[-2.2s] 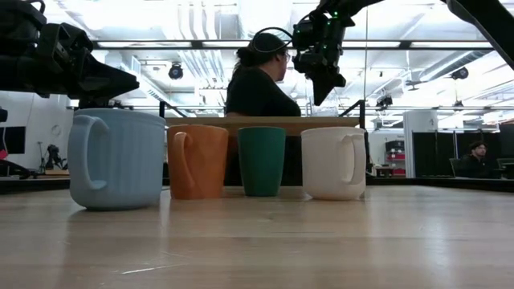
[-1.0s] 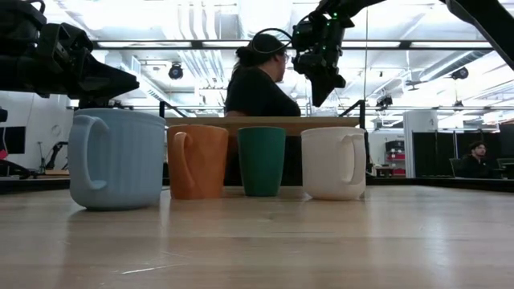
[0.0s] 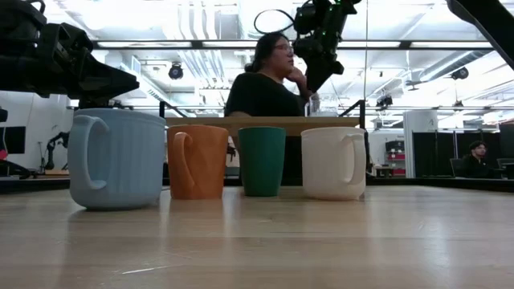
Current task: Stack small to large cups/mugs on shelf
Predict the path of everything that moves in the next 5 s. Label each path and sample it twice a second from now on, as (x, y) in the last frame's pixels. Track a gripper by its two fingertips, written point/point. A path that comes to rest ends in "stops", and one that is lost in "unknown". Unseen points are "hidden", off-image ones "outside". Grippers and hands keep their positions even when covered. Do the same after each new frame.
robot's right gripper: (308, 90)/(312, 92) (302, 61)/(306, 65) (291, 8)/(293, 14) outside (339, 19)/(339, 23) (365, 32)/(365, 32) (378, 57)/(378, 57) (396, 61)/(396, 61) (408, 56)/(408, 56) (404, 65)/(404, 65) (413, 59)/(413, 59)

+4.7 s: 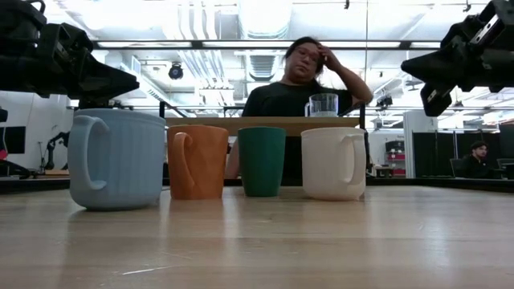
robot's left gripper: (134, 88)/(132, 84) (134, 88)/(132, 84) (134, 88)/(132, 84) (134, 88)/(132, 84) (134, 88)/(132, 84) (134, 88)/(132, 84) (134, 88)/(132, 84) (134, 88)/(132, 84) (134, 87)/(132, 84) (135, 59)/(133, 52) (131, 39)/(128, 31)
robot's right gripper: (402, 67)/(402, 67) (423, 59)/(423, 59) (418, 103)/(418, 103) (412, 37)/(412, 37) outside (428, 31)/(428, 31) (415, 53)/(415, 53) (414, 72)/(414, 72) (414, 74)/(414, 74) (413, 80)/(413, 80) (412, 82)/(412, 82)

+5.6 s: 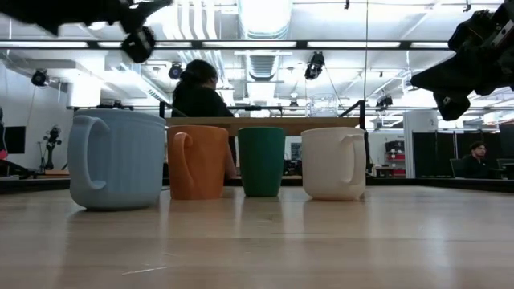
robot's left gripper: outside (198, 9)/(195, 2) (177, 40)/(173, 33) (178, 63)/(173, 58) (177, 70)/(172, 65) (200, 67)/(194, 62) (235, 66)/(229, 62) (264, 64)/(258, 62) (290, 81)/(286, 80) (311, 75)/(306, 75) (311, 77)/(307, 77)
robot's right gripper: (412, 82)/(412, 82) (413, 82)/(413, 82) (413, 81)/(413, 82) (413, 81)/(413, 81) (413, 81)/(413, 81) (413, 81)/(413, 81) (415, 81)/(415, 81) (415, 81)/(415, 81) (415, 80)/(415, 80) (415, 80)/(415, 81) (414, 113)/(414, 113)

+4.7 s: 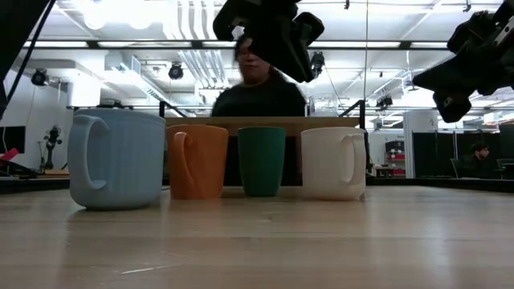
white mug: (333, 163) (333, 163) (333, 163) (333, 163) (333, 163) (331, 163) (325, 163) (319, 163) (309, 163) (304, 163) (304, 163)
robot's left gripper: (311, 76)/(305, 77) (311, 77)/(306, 77) (311, 76)/(307, 77) (311, 74)/(306, 74) (310, 68)/(306, 69) (299, 74)/(295, 74) (300, 73)/(296, 73) (300, 72)/(296, 72) (298, 74)/(293, 74) (279, 84)/(274, 83) (283, 84)/(277, 84)
robot's right gripper: (414, 83)/(414, 83) (415, 130)/(415, 130) (406, 133)/(406, 133) (396, 138)/(396, 138) (391, 147)/(391, 147) (378, 147)/(378, 147) (359, 144)/(359, 144) (347, 155)/(347, 155) (334, 151)/(334, 151) (353, 108)/(353, 108) (380, 108)/(380, 108)

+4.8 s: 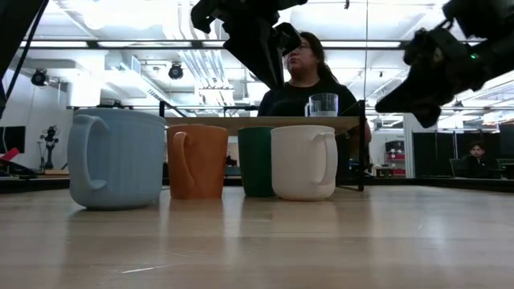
robot's left gripper: (281, 85)/(276, 85) (282, 97)/(275, 98) (290, 104)/(283, 105) (291, 122)/(284, 123) (291, 122)/(285, 124) (290, 123)/(283, 125) (288, 141)/(281, 142) (291, 133)/(284, 135) (283, 131)/(276, 131) stops

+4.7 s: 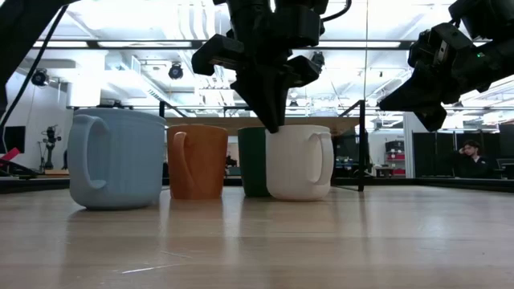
white mug: (299, 162) (299, 162) (296, 162) (293, 149) (292, 124) (290, 99) (280, 75) (258, 68) (237, 80) (224, 88) (215, 94)
green cup: (262, 161) (262, 161) (260, 161) (258, 161) (253, 161) (248, 162) stops
robot's left gripper: (280, 131)/(279, 131) (280, 131)/(279, 131) (277, 130)/(277, 130) (276, 117)/(276, 117) (275, 92)/(275, 92) (273, 61)/(273, 61) (263, 50)/(263, 50) (240, 37)/(240, 37) (225, 54)/(225, 54) (216, 65)/(216, 65) (210, 71)/(210, 71)

